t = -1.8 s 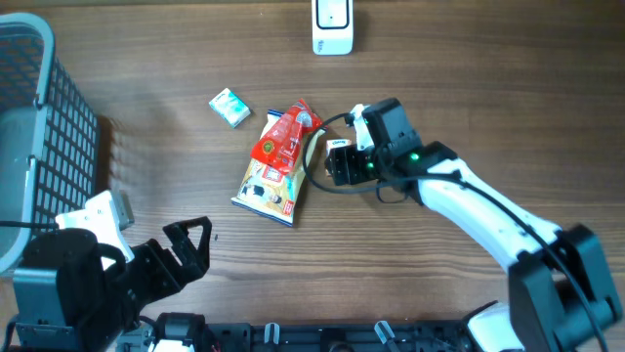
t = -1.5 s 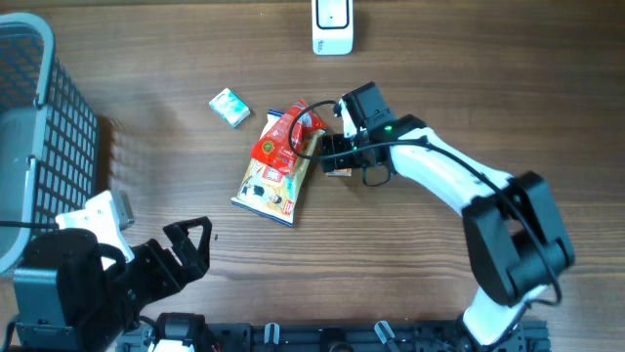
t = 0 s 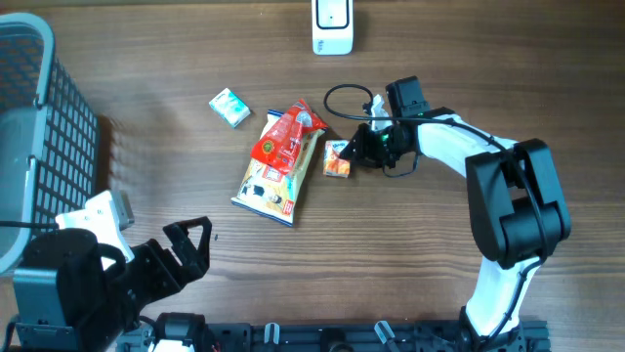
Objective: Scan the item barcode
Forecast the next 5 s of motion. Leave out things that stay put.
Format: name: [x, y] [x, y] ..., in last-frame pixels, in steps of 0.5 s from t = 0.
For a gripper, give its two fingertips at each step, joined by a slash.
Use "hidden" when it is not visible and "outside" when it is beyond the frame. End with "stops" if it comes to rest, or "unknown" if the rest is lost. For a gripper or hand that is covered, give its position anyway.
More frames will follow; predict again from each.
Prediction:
small orange tissue pack: [338, 157] [353, 124] [358, 100] [362, 88] [374, 75] [382, 68] [381, 71] [381, 71] [380, 54] [379, 31] hidden
robot's right gripper: [342, 157]/[345, 158] [356, 125]/[356, 125] [364, 98]/[364, 99] [366, 88]/[366, 88] [383, 72]/[383, 73] [388, 69]/[387, 69] [387, 70]/[387, 70] [387, 70]/[387, 70] [388, 50]/[388, 50] [386, 56]/[387, 56] outside

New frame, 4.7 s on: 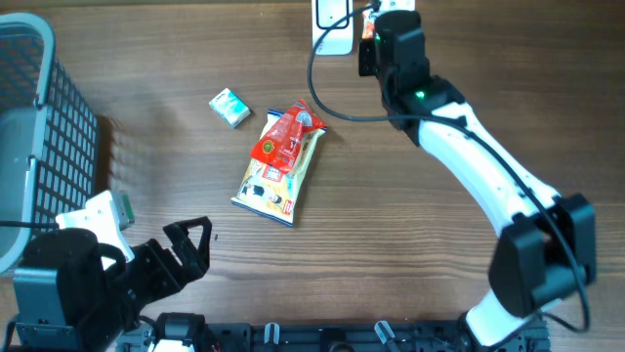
small orange tissue pack: [379, 22] hidden hidden hidden [579, 112] [589, 102] [600, 116] [611, 131] stops
red Hacks candy packet: [287, 137] [287, 137] [287, 137] [287, 137] [287, 137] [287, 137] [287, 137] [287, 137] [287, 137] [314, 131] [351, 124]
robot's right gripper: [382, 27]/[384, 27] outside outside [544, 68]/[545, 68] [602, 119]/[603, 120] [611, 99]/[612, 100] [613, 88]/outside [438, 23]/[459, 50] [274, 111]/[301, 107] [330, 135]/[339, 134] [366, 103]/[376, 103]

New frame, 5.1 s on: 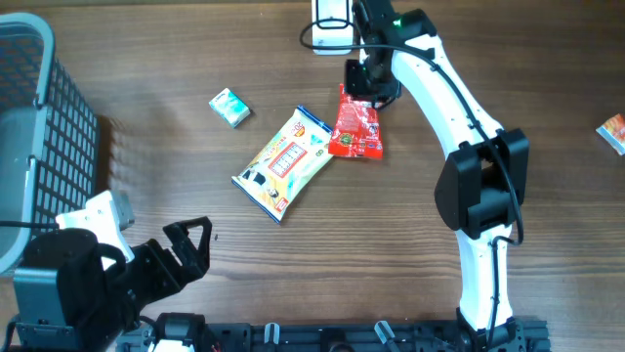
red Hacks candy packet: [358, 122] [359, 123] [359, 123] [364, 124] [370, 125] [379, 133] [385, 141] [385, 141] [385, 141] [381, 140] [392, 144]
robot's right gripper: [352, 95]/[362, 95] [386, 121]/[386, 121] [376, 75]/[376, 75] [350, 124]/[350, 124] [354, 74]/[354, 74] [366, 107]/[366, 107] [393, 133]/[394, 133] [401, 135]/[413, 136] [399, 130]/[430, 145] [381, 136]/[395, 155] [393, 158]/[393, 159]

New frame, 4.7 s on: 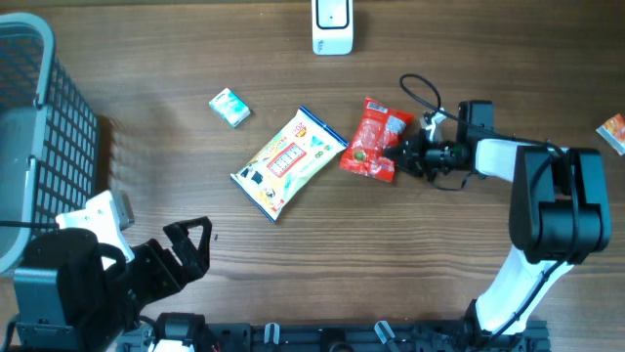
red Hacks candy packet: [376, 139] [403, 148] [431, 158] [442, 161] [442, 161] [442, 161] [439, 160] [432, 156] stops
robot's left gripper: [154, 242]/[205, 219] [154, 242]/[205, 219] [154, 242]/[205, 219] [154, 242]/[205, 219] [154, 242]/[205, 219] [154, 242]/[205, 219] [154, 242]/[205, 219] [155, 243]/[205, 220] [155, 251]/[206, 228] [162, 230]/[210, 209] [276, 143]/[313, 127]
robot's right gripper: [384, 155]/[386, 158] [434, 139]/[434, 139] [461, 141]/[461, 141] [394, 161]/[440, 166] [469, 131]/[502, 153] [445, 153]/[468, 172] [437, 152]/[455, 172] [428, 150]/[450, 172] stops

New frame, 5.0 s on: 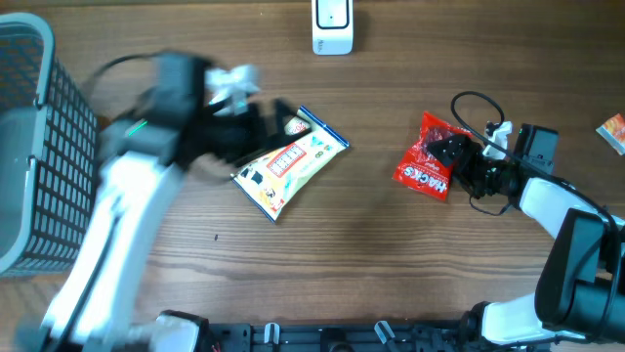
red Hacks candy packet: [432, 156] [432, 156] [432, 156] [431, 157] [426, 159] [419, 156] [411, 151] [403, 147] stops
pale yellow wipes packet: [289, 163] [289, 163] [289, 163] [289, 163] [273, 168] stops
robot's left gripper: [276, 143]/[313, 127] [372, 140]/[387, 136] [392, 164]/[420, 163] [406, 172]/[406, 172] [369, 167]/[369, 167] [377, 170]/[399, 151] [404, 178]/[411, 174] [393, 167]/[393, 167] [389, 159]/[389, 159] stops
robot's right gripper: [429, 149]/[449, 172] [429, 149]/[449, 172] [429, 149]/[449, 172] [429, 149]/[449, 172] [429, 148]/[450, 171] [411, 140]/[432, 158] [410, 139]/[431, 157] [410, 140]/[431, 157] [386, 152]/[398, 177] [389, 148]/[398, 174] [402, 145]/[409, 165]

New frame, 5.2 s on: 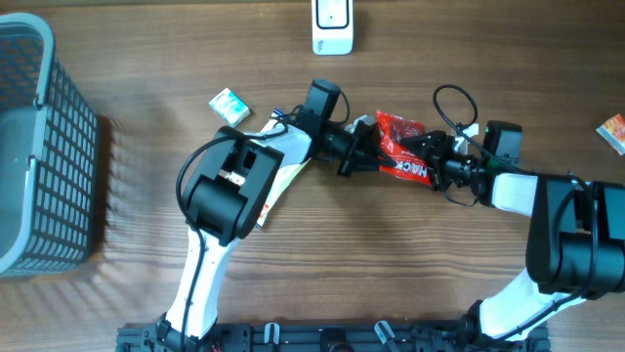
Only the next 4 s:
red Hacks candy packet: [403, 147] [402, 150] [399, 152] [399, 112] [379, 63] [342, 19] [340, 15] [430, 41] [554, 82]
robot's left gripper: [394, 165]/[394, 165] [396, 169]/[397, 167] [375, 159]/[384, 137] [326, 160]/[353, 141] [213, 148]/[253, 123] [197, 153]/[237, 126] stops
robot's right gripper: [403, 144]/[409, 164] [404, 151]/[407, 159] [401, 150]/[404, 157] [420, 115]/[426, 121] [360, 75]/[366, 78] [344, 12]/[351, 16] [312, 20]/[319, 23] [438, 32]/[442, 40] [599, 93]/[602, 103]

